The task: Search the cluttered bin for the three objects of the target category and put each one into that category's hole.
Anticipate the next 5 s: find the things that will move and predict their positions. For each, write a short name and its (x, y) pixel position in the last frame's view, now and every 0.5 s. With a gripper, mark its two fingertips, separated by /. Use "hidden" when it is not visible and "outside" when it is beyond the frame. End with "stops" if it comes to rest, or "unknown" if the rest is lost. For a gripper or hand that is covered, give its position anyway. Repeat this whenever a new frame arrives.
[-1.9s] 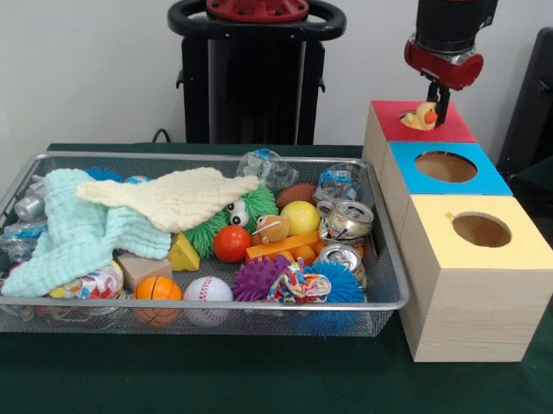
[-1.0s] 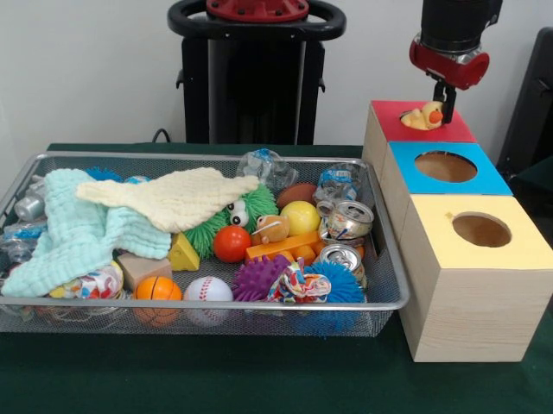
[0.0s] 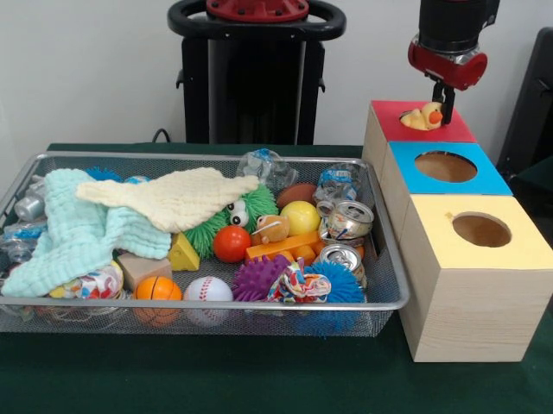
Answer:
gripper: (435, 117)/(434, 117) (435, 117)/(434, 117) (435, 117)/(434, 117) (443, 121)/(425, 112) (444, 123)/(423, 113) (446, 120)/(425, 109) (462, 99)/(439, 90) (474, 80)/(449, 73) (477, 85)/(453, 78) (478, 98)/(453, 91) (464, 100)/(440, 93)

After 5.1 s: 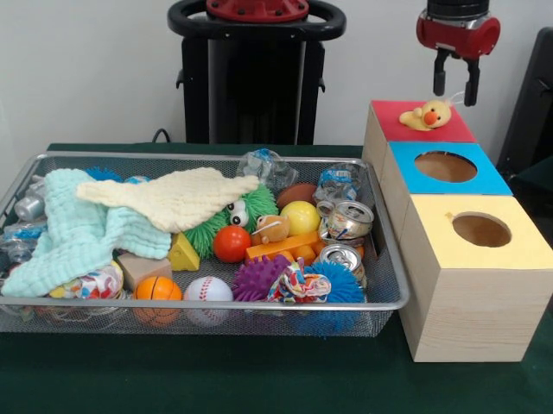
gripper: (456, 101)/(433, 93) (440, 96)/(440, 96) (441, 96)/(441, 96) (450, 98)/(450, 98) (447, 107)/(447, 107) (435, 109)/(435, 109) (436, 105)/(436, 105) (449, 105)/(449, 105) (445, 116)/(445, 116) (441, 120)/(441, 120) (430, 120)/(430, 120)

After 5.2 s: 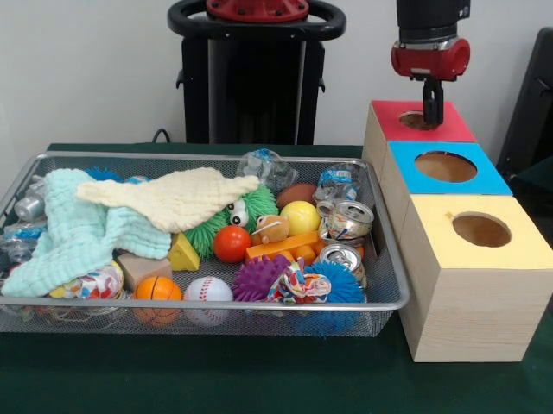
gripper: (428, 121)/(428, 121) (421, 127)/(421, 127) (415, 125)/(415, 125) (404, 110)/(404, 110) (416, 102)/(416, 102) (411, 103)/(411, 103) (378, 108)/(378, 108) (359, 130)/(359, 130) (339, 173)/(339, 173) (329, 188)/(329, 188) (306, 190)/(306, 190)

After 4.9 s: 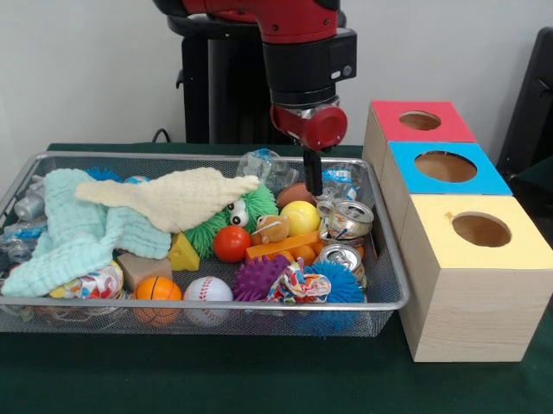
gripper: (310, 189)/(310, 189) (290, 191)/(290, 191) (302, 202)/(302, 202) (304, 209)/(304, 209) (254, 212)/(254, 212) (249, 217)/(236, 207) (302, 215)/(284, 206) (315, 214)/(296, 206) (300, 215)/(282, 207) (307, 214)/(288, 206) (294, 219)/(276, 211)

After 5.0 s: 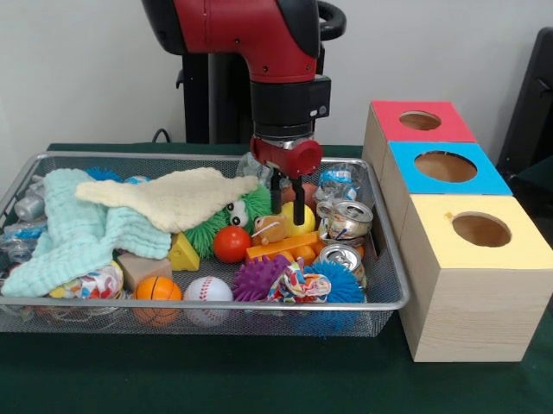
brown plush bear: (270, 231) (266, 232) (267, 232) (266, 233) (260, 236) (256, 241) (264, 247) (266, 247) (252, 242) (250, 235) (291, 227)
red ball: (232, 244) (229, 245) (229, 245) (228, 245) (226, 245) stops
orange toy brick: (285, 251) (285, 251) (286, 251) (283, 251) (279, 252) (277, 254) (284, 260) (285, 260) (274, 253) (275, 247) (279, 253)
gripper: (294, 219)/(276, 211) (275, 222)/(260, 213) (286, 226)/(270, 216) (287, 235)/(271, 226) (274, 240)/(259, 230) (269, 249)/(255, 239) (276, 253)/(272, 251) (278, 253)/(275, 251) (261, 244)/(259, 242) (257, 236)/(257, 236) (296, 226)/(296, 226)

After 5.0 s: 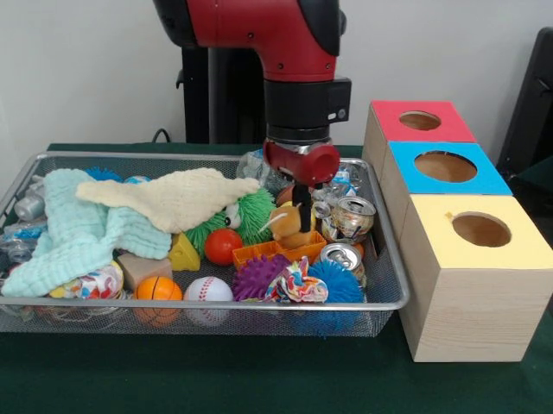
brown plush bear: (291, 227) (308, 216) (340, 203) (372, 183) (386, 159) (388, 139) (394, 126) (402, 115) (423, 106) (437, 103) (443, 107)
gripper: (296, 226)/(296, 226) (317, 215)/(317, 215) (338, 203)/(338, 203) (393, 183)/(393, 183) (393, 159)/(393, 159) (393, 139)/(393, 139) (398, 125)/(398, 125) (405, 117)/(405, 117) (431, 106)/(431, 106) (439, 104)/(439, 104) (445, 109)/(445, 109)

